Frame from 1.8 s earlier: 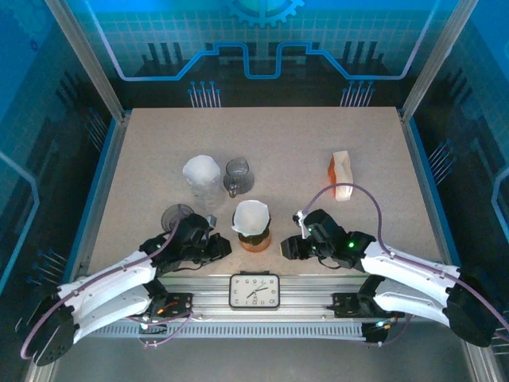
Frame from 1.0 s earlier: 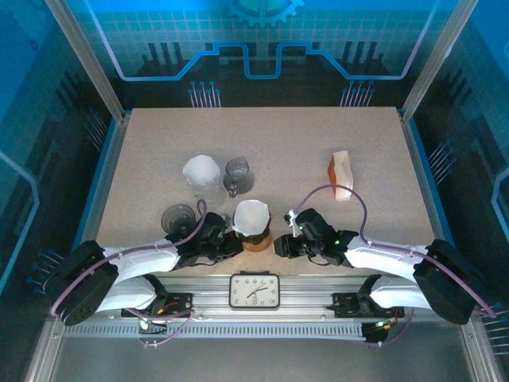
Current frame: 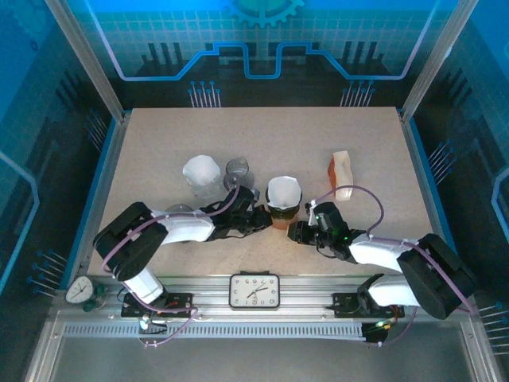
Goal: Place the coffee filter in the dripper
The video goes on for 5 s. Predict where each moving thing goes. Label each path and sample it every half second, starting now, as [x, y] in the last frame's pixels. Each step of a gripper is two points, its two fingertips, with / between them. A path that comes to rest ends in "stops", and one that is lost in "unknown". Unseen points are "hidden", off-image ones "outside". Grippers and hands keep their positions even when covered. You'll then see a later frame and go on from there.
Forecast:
orange carafe with dark dripper and white liner: [283, 203] [286, 194] [288, 185] [286, 177] [285, 173] stops
robot's left gripper: [271, 223]/[271, 222] [279, 215]/[279, 215] [275, 217]/[275, 217] [269, 224]/[269, 224] [261, 227]/[262, 227] [248, 226]/[255, 223] [211, 223]/[234, 216] [189, 224]/[210, 217] [184, 228]/[205, 221] [180, 229]/[200, 224] [180, 229]/[200, 224]
robot's right gripper: [288, 230]/[293, 231] [290, 221]/[294, 222] [287, 213]/[291, 215] [285, 205]/[287, 207] [283, 199]/[287, 202] [291, 208]/[300, 213] [278, 218]/[293, 218] [236, 200]/[254, 196] [230, 197]/[248, 195] [229, 193]/[246, 192] [228, 191]/[243, 190]

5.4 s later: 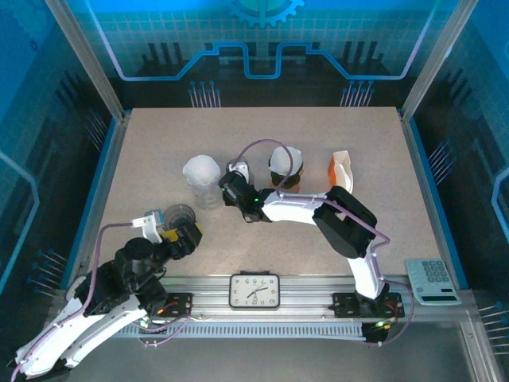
glass coffee server with handle: [238, 177] [236, 174] [245, 191] [256, 211] [262, 216] [267, 222] stops
smoky transparent dripper: [179, 221] [179, 221] [179, 221] [179, 221] [179, 221] [179, 221] [181, 222] [185, 220] [189, 218] [192, 218] [196, 222]
robot's left gripper: [180, 230]/[200, 225] [180, 230]/[200, 225] [180, 230]/[200, 225] [180, 231]/[200, 225] [182, 235]/[202, 227] [172, 240]/[196, 229] [172, 233]/[184, 223] [170, 233]/[178, 225] [169, 232]/[179, 223] [177, 226]/[180, 223] [180, 225]/[181, 224]
robot's right gripper: [229, 188]/[237, 187] [231, 188]/[236, 187] [243, 206]/[246, 204] [263, 233]/[266, 232] [268, 245]/[277, 241] [272, 242]/[287, 235] [282, 239]/[298, 233] [291, 239]/[306, 234] [293, 238]/[309, 234] [294, 237]/[310, 234] [299, 234]/[315, 233]

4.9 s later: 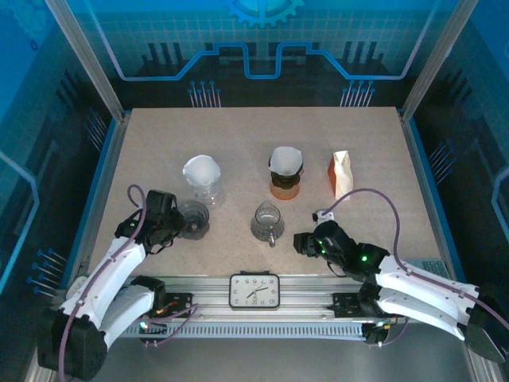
glass coffee server with handle: [267, 222] [267, 222] [266, 222] [254, 225] stops
smoky transparent dripper: [192, 220] [208, 232] [217, 230] [225, 221] [242, 215] [251, 210] stops
robot's left gripper: [179, 224]/[180, 224] [193, 235]/[194, 235] [202, 232]/[203, 232] [209, 223]/[209, 222] [228, 212]/[229, 211] [237, 208]/[237, 208] [238, 206]/[238, 206] [237, 208]/[238, 207] [232, 208]/[242, 207] [214, 195]/[239, 193] [201, 211]/[223, 210]
robot's right gripper: [297, 236]/[313, 234] [292, 229]/[302, 229] [287, 223]/[296, 222] [272, 225]/[280, 223] [280, 222]/[291, 219] [295, 229]/[309, 227] [299, 232]/[314, 230] [299, 232]/[315, 230] [299, 232]/[316, 230] [302, 224]/[320, 223] [325, 186]/[343, 189]

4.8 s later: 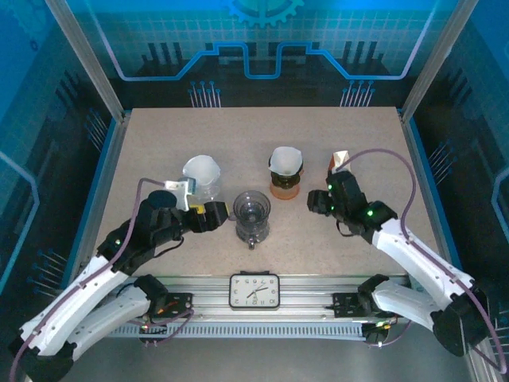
white paper coffee filter: hidden hidden hidden hidden hidden hidden [340, 174] [340, 175] [324, 179] [300, 191] [275, 203]
robot's left gripper: [204, 208]/[227, 206] [200, 215]/[223, 213] [197, 215]/[221, 212] [198, 215]/[221, 212] [198, 216]/[222, 213] [198, 216]/[222, 213] [199, 215]/[222, 212] [200, 213]/[223, 210] [200, 216]/[223, 213] [204, 218]/[228, 216] [208, 224]/[231, 223]
robot's right gripper: [313, 198]/[331, 199] [331, 174]/[344, 176] [332, 174]/[339, 174] [334, 172]/[339, 172] [335, 171]/[337, 171] [338, 170]/[338, 170] [347, 171]/[348, 171] [347, 173]/[347, 173] [326, 177]/[327, 177] [283, 201]/[283, 201] [267, 200]/[267, 199]

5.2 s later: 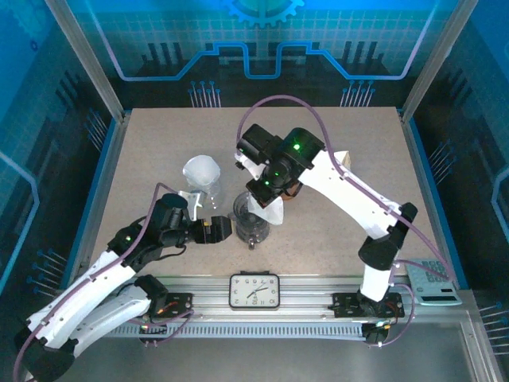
white paper coffee filter: [266, 208] [262, 207] [258, 207] [254, 207] stops
robot's left gripper: [209, 225]/[232, 225] [210, 227]/[232, 226] [210, 227]/[233, 227] [211, 227]/[233, 227] [214, 224]/[235, 223] [230, 206]/[247, 206] [228, 216]/[239, 216] stops
robot's right gripper: [261, 197]/[262, 197] [252, 202]/[253, 202] [251, 212]/[251, 212] [246, 214]/[253, 207] [250, 208]/[264, 196] [268, 205]/[284, 196] [274, 205]/[290, 197] [267, 202]/[279, 195] [267, 199]/[270, 198] [259, 202]/[275, 193] [252, 209]/[268, 199]

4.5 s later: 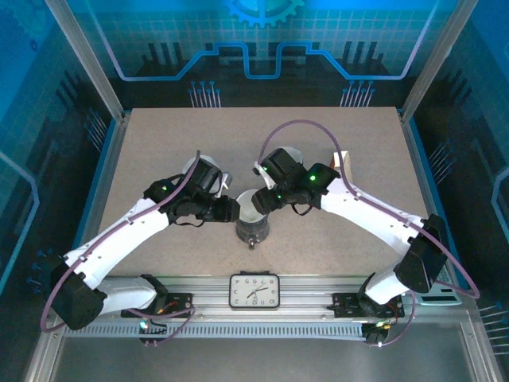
robot's right gripper: [259, 203]/[275, 193] [252, 209]/[268, 199] [250, 215]/[265, 205] [249, 216]/[265, 206] [249, 215]/[265, 205] [249, 214]/[265, 204] [248, 209]/[265, 198] [250, 213]/[266, 202] [250, 204]/[268, 193] [268, 187]/[288, 178] [273, 185]/[296, 176]

